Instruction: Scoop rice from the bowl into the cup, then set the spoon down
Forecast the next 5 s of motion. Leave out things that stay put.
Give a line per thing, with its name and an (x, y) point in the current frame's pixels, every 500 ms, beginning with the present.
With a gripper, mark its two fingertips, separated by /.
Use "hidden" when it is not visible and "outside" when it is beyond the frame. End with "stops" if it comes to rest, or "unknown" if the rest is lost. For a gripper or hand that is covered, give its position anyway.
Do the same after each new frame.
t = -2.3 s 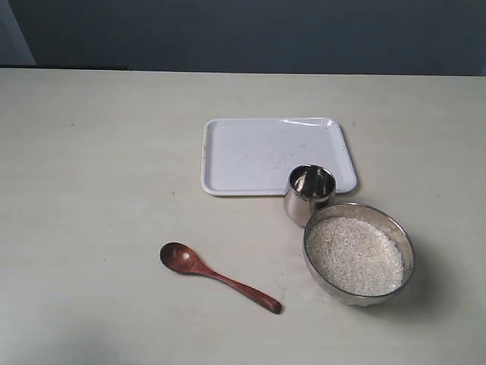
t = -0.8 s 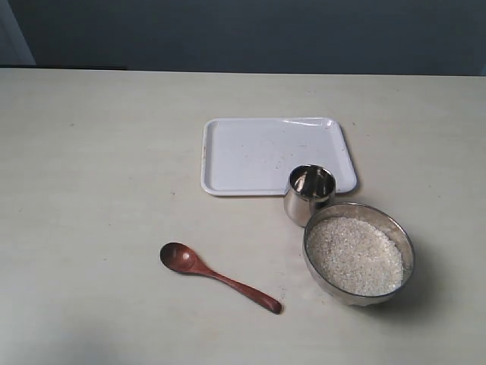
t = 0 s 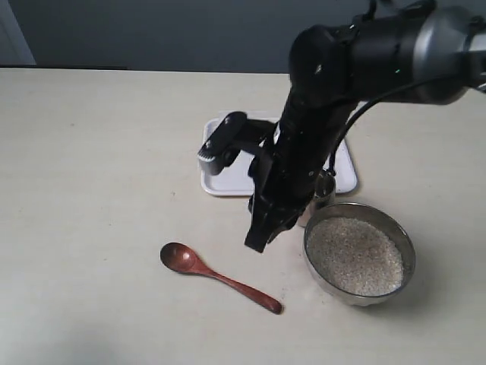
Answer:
red-brown wooden spoon: (215, 276) (215, 276) (215, 276) (239, 229) (262, 182) (314, 124) (400, 153) (431, 196) (418, 213) (403, 229) (392, 237)
robot's right gripper: (258, 239)/(266, 225) (246, 288)/(252, 271) (236, 313)/(250, 281) (240, 324)/(254, 293) (256, 316)/(261, 303) (375, 139)/(384, 123) (483, 205)/outside outside outside (462, 188)/(452, 174) (446, 202)/(435, 189)

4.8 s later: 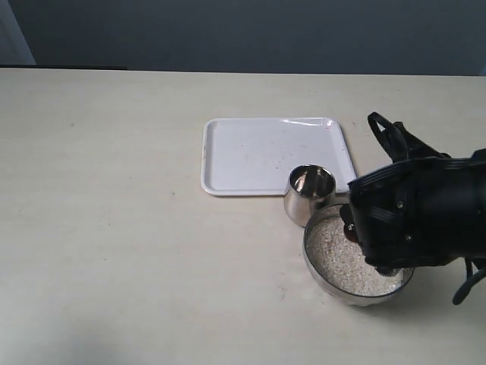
red-brown wooden spoon: (399, 231) (381, 245) (376, 242) (381, 236) (385, 228) (385, 230) (378, 248) (371, 250) (383, 248) (381, 252) (386, 249)
robot's right gripper: (456, 193)/(446, 180) (443, 228)/(432, 214) (428, 228)/(420, 213) (444, 235)/(438, 219) (453, 239)/(448, 223) (453, 226)/(447, 211) (446, 247)/(439, 231) (433, 255)/(427, 240) (444, 263)/(440, 247) (441, 270)/(437, 254) (442, 268)/(439, 252)

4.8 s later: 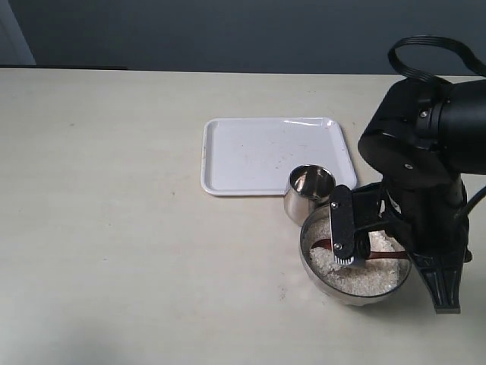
red-brown wooden spoon: (380, 254) (397, 239) (391, 227) (389, 204) (392, 184) (367, 169) (363, 160) (363, 153) (354, 145) (354, 142) (356, 132)
robot's right gripper: (440, 272)/(436, 255) (455, 262)/(453, 246) (450, 248)/(449, 232) (451, 230)/(451, 215) (451, 213)/(451, 198) (413, 188)/(413, 175) (421, 165)/(420, 152) (417, 159)/(414, 146) (404, 147)/(401, 133) (421, 139)/(416, 125) (421, 135)/(420, 120)

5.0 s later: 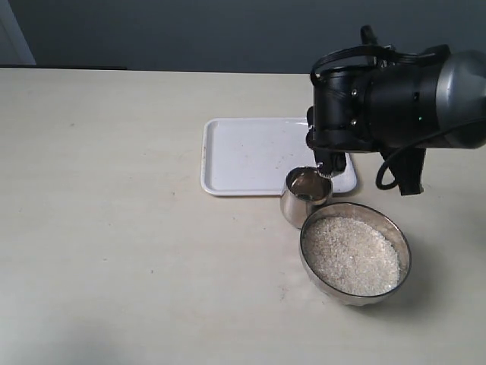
red-brown wooden spoon: (358, 135) (329, 84) (309, 108) (291, 140) (288, 145) stops
robot's right gripper: (419, 134)/(417, 120) (355, 116)/(363, 106) (335, 143)/(341, 135) (328, 154)/(338, 142) (352, 58)/(352, 58) outside outside outside outside outside outside

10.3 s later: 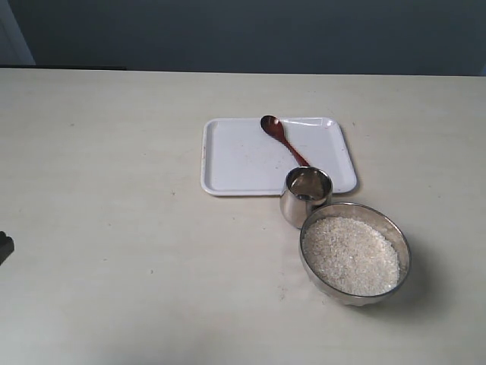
robot's left gripper: (74, 204)/(75, 204) (85, 218)/(85, 219) (12, 165)/(12, 165) outside outside outside outside outside stops

